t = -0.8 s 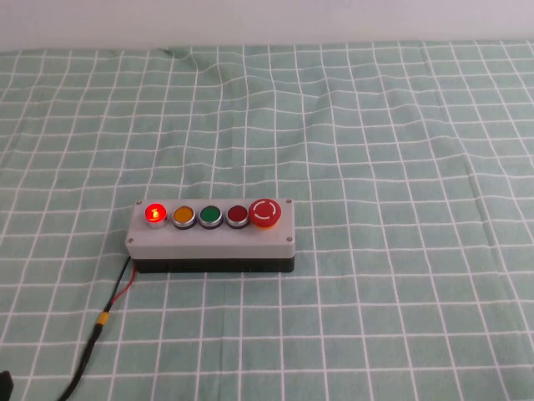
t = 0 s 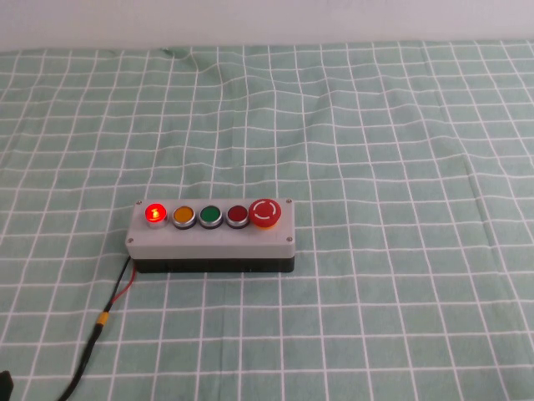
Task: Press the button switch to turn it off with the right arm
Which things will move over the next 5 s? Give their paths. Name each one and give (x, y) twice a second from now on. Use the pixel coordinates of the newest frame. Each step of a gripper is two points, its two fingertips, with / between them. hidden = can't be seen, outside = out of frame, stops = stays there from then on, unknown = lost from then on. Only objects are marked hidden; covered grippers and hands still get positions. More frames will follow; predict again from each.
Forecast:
right gripper: outside outside outside outside outside outside outside (336, 26)/(336, 35) (197, 71)/(200, 80) (145, 117)/(150, 124) (133, 157)/(137, 165)

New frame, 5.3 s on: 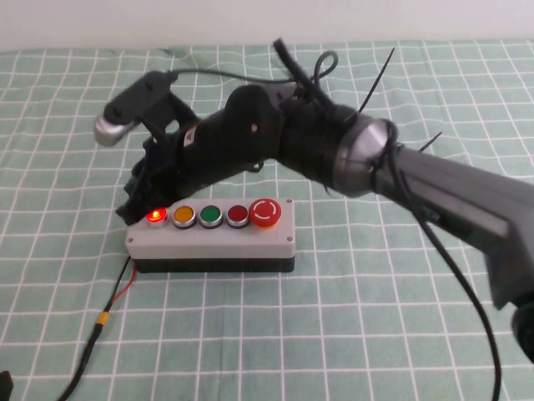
right gripper: (133, 181)/(136, 189) outside outside outside (516, 260)/(516, 269) (526, 291)/(527, 299) (528, 297)/(530, 307) outside outside outside outside

